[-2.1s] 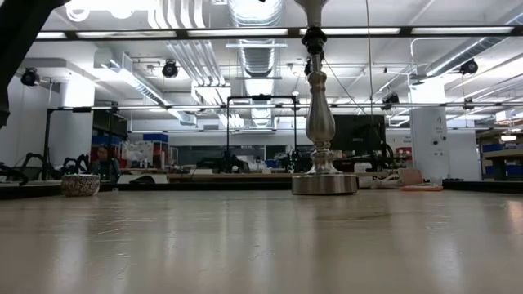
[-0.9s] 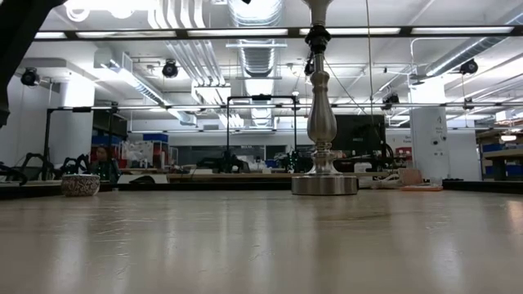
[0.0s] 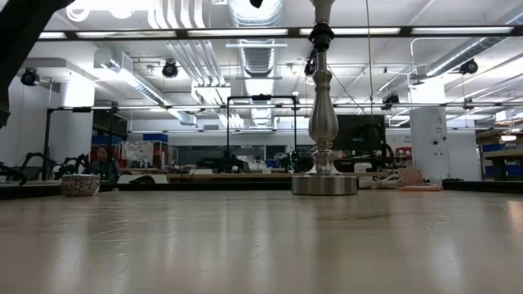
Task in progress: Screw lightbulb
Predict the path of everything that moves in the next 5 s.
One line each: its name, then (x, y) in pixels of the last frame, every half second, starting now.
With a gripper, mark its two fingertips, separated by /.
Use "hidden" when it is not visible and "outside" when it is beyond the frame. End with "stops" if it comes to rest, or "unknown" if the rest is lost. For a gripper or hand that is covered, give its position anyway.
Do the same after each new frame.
white light bulb: (323, 2) (316, 2) (314, 2) (313, 2) (310, 2) (306, 3) (303, 4) (302, 4) (302, 4) (304, 4) (308, 2)
robot's right gripper: outside outside outside outside outside (326, 6)/(326, 6) outside (330, 7)/(330, 7) (327, 4)/(326, 13) (309, 9)/(309, 28) (307, 13)/(307, 24)

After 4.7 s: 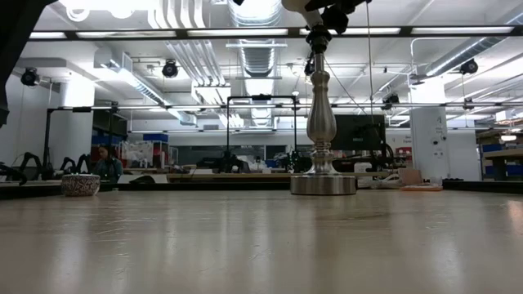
white light bulb: (305, 4) (311, 1) (314, 0) (332, 0) (348, 7) (366, 40) (389, 98) (406, 143) (413, 167) (412, 172) (409, 172)
robot's right gripper: (307, 11)/(307, 29) (307, 10)/(307, 18) outside/(308, 4) outside (343, 9)/(343, 18) (361, 49)/(364, 60) (382, 107)/(388, 117) (404, 149)/(412, 158) (417, 178)/(427, 186) (417, 183)/(431, 193) (420, 166)/(436, 178)

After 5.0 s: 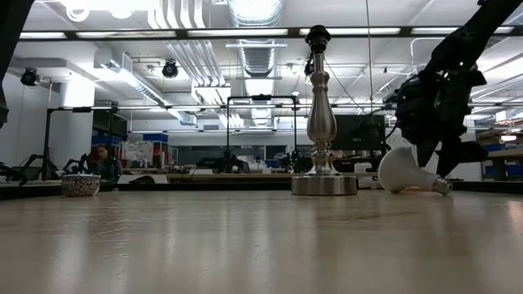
robot's left gripper: outside outside outside outside outside outside outside outside (133, 8)/(130, 2) (150, 76)/(149, 71) (155, 110)/(154, 106)
robot's right gripper: (420, 166)/(436, 178) (400, 116)/(412, 130) (383, 16)/(385, 31) outside outside outside outside outside outside (412, 40)/(412, 40) (405, 89)/(405, 89)

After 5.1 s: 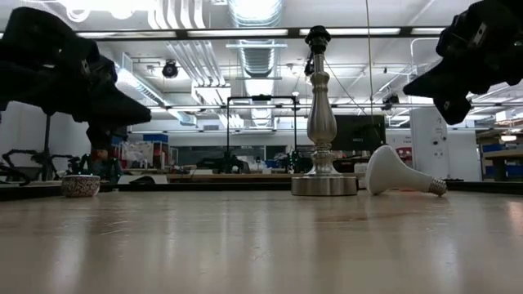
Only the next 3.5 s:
robot's left gripper: (155, 114)/(154, 110) (153, 135)/(153, 132) (150, 150)/(151, 147) (148, 158)/(148, 156) stops
robot's right gripper: (404, 93)/(404, 93) (404, 104)/(404, 104) stops

